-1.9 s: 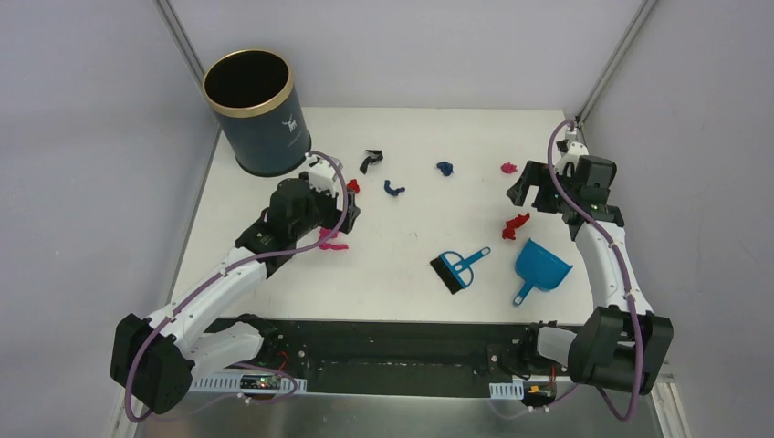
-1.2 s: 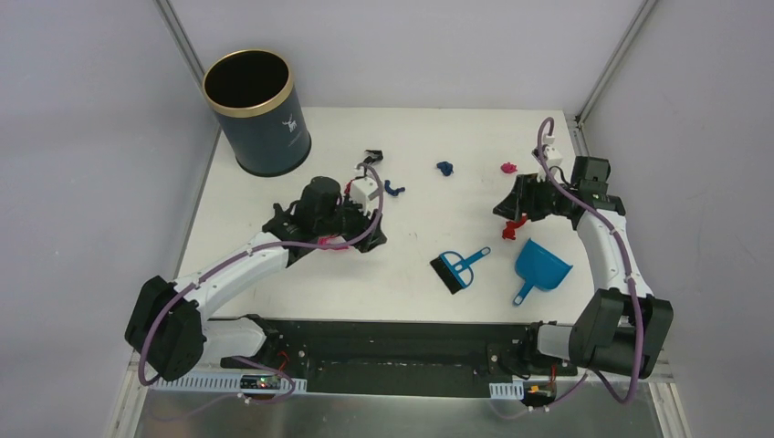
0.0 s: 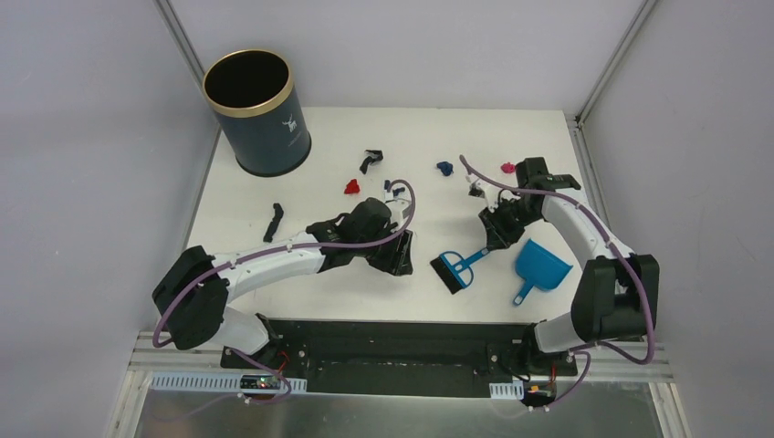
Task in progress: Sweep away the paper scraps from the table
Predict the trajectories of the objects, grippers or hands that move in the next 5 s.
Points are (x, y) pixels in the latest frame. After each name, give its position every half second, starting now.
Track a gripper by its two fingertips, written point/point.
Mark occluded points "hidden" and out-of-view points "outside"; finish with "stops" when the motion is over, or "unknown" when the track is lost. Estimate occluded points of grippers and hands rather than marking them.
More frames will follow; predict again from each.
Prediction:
blue hand brush: (457, 267) (457, 267) (457, 267) (453, 267) (448, 263) (441, 255) (437, 252) (432, 248) (431, 242) (429, 232) (429, 229)
robot's left gripper: (401, 264)/(413, 270) (396, 270)/(408, 275) (392, 269)/(405, 274) (391, 270)/(404, 275) (397, 254)/(412, 261) (414, 227)/(428, 231) (435, 243)/(437, 242) (435, 238)/(435, 238) (431, 227)/(432, 227) (427, 216)/(427, 216) (428, 215)/(428, 215)
robot's right gripper: (488, 248)/(491, 244) (488, 247)/(488, 240) (484, 245)/(484, 239) (482, 249)/(482, 245) (480, 252)/(480, 252) (477, 248)/(477, 248) (473, 245)/(473, 245) (474, 228)/(485, 218) (474, 224)/(475, 220) (467, 231)/(465, 227) (459, 234)/(457, 232)

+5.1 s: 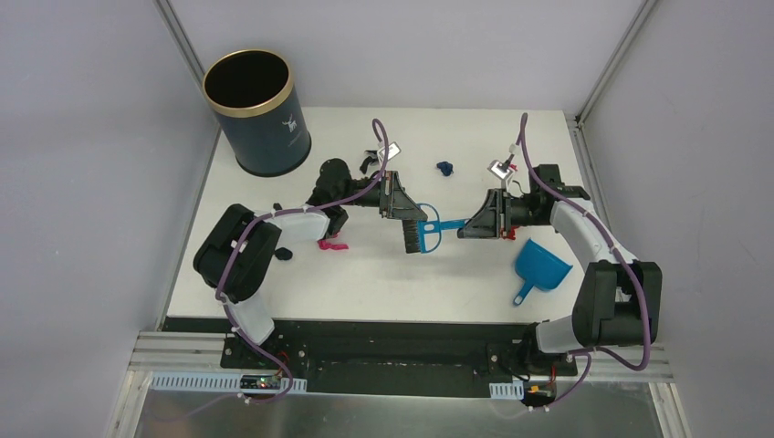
blue hand brush: (429, 229) (431, 230) (426, 238) (426, 239) (428, 237) (428, 237) (428, 237) (428, 237) (437, 230) (467, 211) (521, 197)
robot's left gripper: (428, 215)/(428, 215) (426, 218)/(427, 218) (423, 225)/(423, 225) (425, 221)/(425, 221) (427, 220)/(427, 220) (427, 220)/(427, 220) (428, 220)/(428, 219) (428, 220)/(428, 220) (427, 221)/(427, 221) (429, 218)/(438, 226) (502, 282)/(514, 298)
robot's right gripper: (458, 233)/(457, 232) (458, 234)/(458, 234) (452, 241)/(452, 241) (458, 237)/(457, 235) (460, 229)/(458, 228) (458, 226)/(457, 226) (455, 222)/(456, 223) (454, 223)/(454, 224) (453, 228)/(453, 228) (497, 205)/(497, 205) (565, 194)/(565, 194)

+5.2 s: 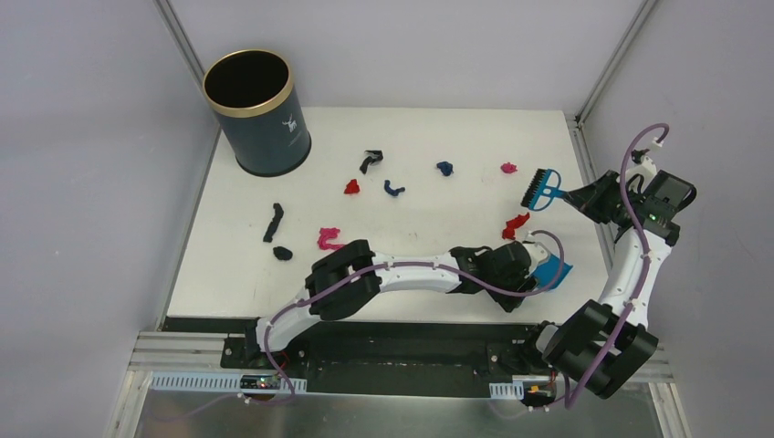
blue hand brush: (547, 190) (547, 190) (544, 191) (541, 191) (539, 191) (537, 191) (526, 195) (516, 147) (477, 141) (456, 171) (458, 184)
blue dustpan: (539, 270) (539, 270) (500, 277) (457, 283) (446, 279) (447, 280) (437, 232) (398, 205) (383, 197) (378, 193) (375, 194)
crumpled dark blue paper scrap: (445, 168) (445, 168) (445, 168) (445, 168) (445, 168) (445, 168) (445, 168) (445, 168) (445, 168) (447, 185) (456, 226)
robot's left gripper: (507, 289)/(520, 304) (518, 294)/(527, 303) (493, 302)/(495, 305) (421, 294)/(424, 298) (408, 297)/(420, 311) (413, 301)/(418, 308) (415, 264)/(419, 269) (359, 230)/(363, 233) (356, 223)/(361, 225) stops
robot's right gripper: (565, 195)/(566, 195) (565, 195)/(566, 195) (564, 195)/(565, 195) (561, 196)/(562, 197) (559, 196)/(560, 196) (557, 196)/(558, 196) (548, 199)/(549, 199) (542, 138)/(542, 138) (472, 134)/(472, 134) (464, 163)/(464, 162) (475, 207)/(475, 207)

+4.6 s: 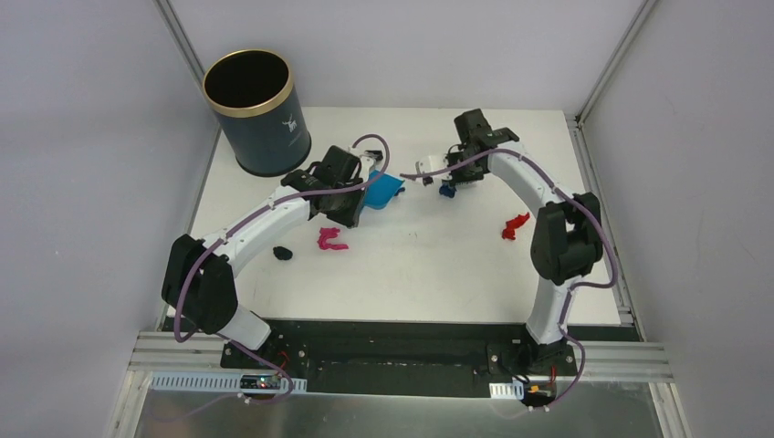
blue hand brush: (452, 180) (460, 185) (407, 167) (402, 171) (432, 189) (504, 199) (515, 187) (487, 191) (459, 232) (453, 245) (469, 221)
blue dustpan: (376, 192) (375, 195) (359, 186) (355, 183) (358, 185) (368, 196) (422, 251) (431, 266) (439, 259) (437, 257) (434, 252)
crumpled dark blue paper scrap: (447, 191) (460, 239) (460, 240) (460, 240) (460, 240) (460, 240) (460, 240) (460, 240) (456, 246) (444, 257) hidden
curved dark blue paper scrap: (393, 189) (393, 189) (393, 189) (393, 189) (414, 196) (464, 209) (466, 209) (466, 209) (455, 241) hidden hidden
robot's left gripper: (353, 220)/(358, 222) (351, 222)/(356, 224) (333, 212)/(338, 214) (331, 211)/(336, 213) (334, 213)/(339, 215) (342, 220)/(347, 222) (387, 264)/(390, 269) (398, 280)/(401, 284) (405, 277)/(409, 280) (407, 273)/(410, 276) (399, 266)/(402, 270)
robot's right gripper: (464, 175)/(463, 174) (468, 179)/(468, 178) (417, 155)/(418, 155) (418, 163)/(419, 163) (445, 185)/(445, 185) (519, 195)/(519, 195) (532, 183)/(532, 183) (491, 181)/(492, 180) (459, 213)/(460, 212) (458, 224)/(458, 224) (481, 211)/(482, 211)

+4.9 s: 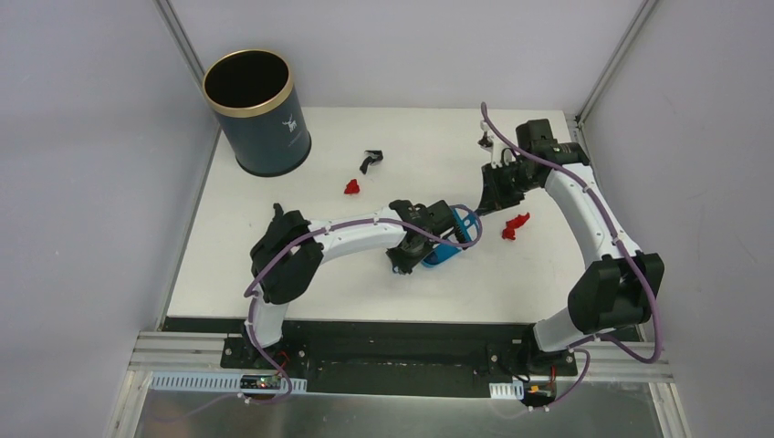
blue hand brush: (466, 224) (497, 209) (529, 205) (510, 218) (482, 237) (485, 224) (473, 208) (445, 222) (435, 234) (445, 240) (464, 246)
blue dustpan: (434, 250) (437, 259) (450, 266) (454, 272) (452, 274) (442, 276) (414, 283) (400, 276) (405, 267) (411, 271) (411, 298)
crumpled dark blue paper scrap: hidden (438, 262) (452, 269) (456, 275) (451, 277) (439, 280) (413, 285) (399, 279) (404, 268) (409, 272) (407, 299)
curved dark blue paper scrap: hidden hidden (462, 266) (459, 269) (453, 271) (441, 275) (415, 280) (402, 274) (408, 264) (412, 268) (411, 296)
long red paper scrap: (519, 221) (519, 221) (519, 221) (492, 226) hidden hidden hidden (426, 240) hidden hidden hidden
small red paper scrap: (509, 233) (509, 233) (509, 233) (500, 239) hidden hidden (434, 253) (437, 260) (441, 265) stops
robot's left gripper: (399, 267)/(402, 271) (404, 273)/(407, 278) (427, 271)/(430, 275) (417, 280)/(420, 284) (414, 282)/(417, 286) (404, 284)/(406, 288) (374, 291)/(377, 295) (356, 293)/(360, 297) (373, 285)/(377, 289) (372, 276)/(376, 280) (366, 315)/(369, 319)
robot's right gripper: (481, 212)/(481, 212) (522, 187)/(523, 187) (548, 182)/(549, 182) (518, 202)/(519, 202) (474, 224)/(475, 224) (498, 207)/(499, 207) (486, 186)/(486, 185) (450, 202)/(450, 202) (435, 221)/(435, 221) (457, 210)/(457, 210) (474, 228)/(475, 228)

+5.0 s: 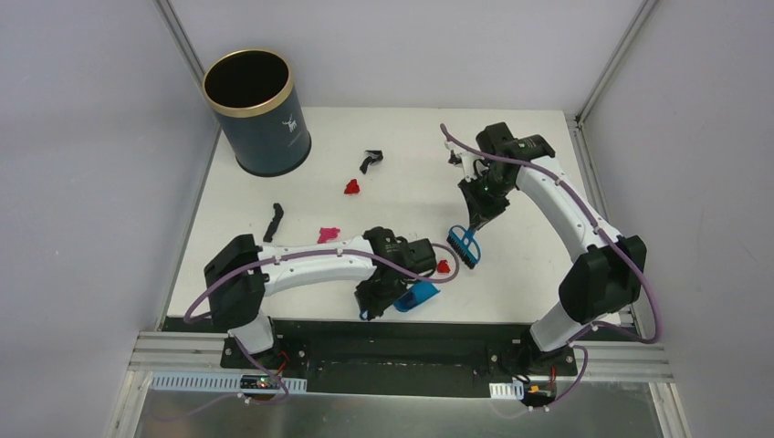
blue hand brush: (464, 246) (461, 259) (457, 264) (456, 264) (455, 263) (460, 258) (476, 240) (485, 254) (476, 260) stops
blue dustpan: (410, 298) (423, 307) (431, 297) (433, 292) (434, 292) (434, 291) (433, 287) (419, 221) (404, 179) (370, 126) (326, 100)
crumpled dark blue paper scrap: (406, 299) (418, 309) hidden hidden hidden hidden hidden (416, 225) (403, 184) (369, 131) (328, 105)
curved dark blue paper scrap: (410, 295) (421, 305) hidden hidden hidden hidden hidden (418, 221) (405, 180) (371, 127) (330, 101)
long red paper scrap: hidden hidden hidden hidden (438, 282) (439, 281) (439, 278) hidden (407, 167) (369, 116) (327, 92)
small red paper scrap: (443, 266) hidden hidden hidden hidden (441, 281) (441, 277) hidden (409, 164) (370, 113) (327, 89)
robot's left gripper: (367, 313)/(370, 317) (380, 322)/(383, 326) (393, 310)/(397, 316) (390, 297)/(399, 309) (380, 303)/(389, 315) (395, 306)/(398, 310) (394, 300)/(397, 304) (384, 244)/(387, 247) (374, 203)/(378, 206) (345, 158)/(350, 160) (311, 136)/(316, 136)
robot's right gripper: (474, 228)/(474, 228) (469, 241)/(469, 241) (462, 246)/(463, 246) (464, 247)/(464, 247) (467, 246)/(467, 246) (468, 245)/(469, 245) (489, 225)/(490, 225) (502, 237)/(502, 237) (495, 245)/(495, 245) stops

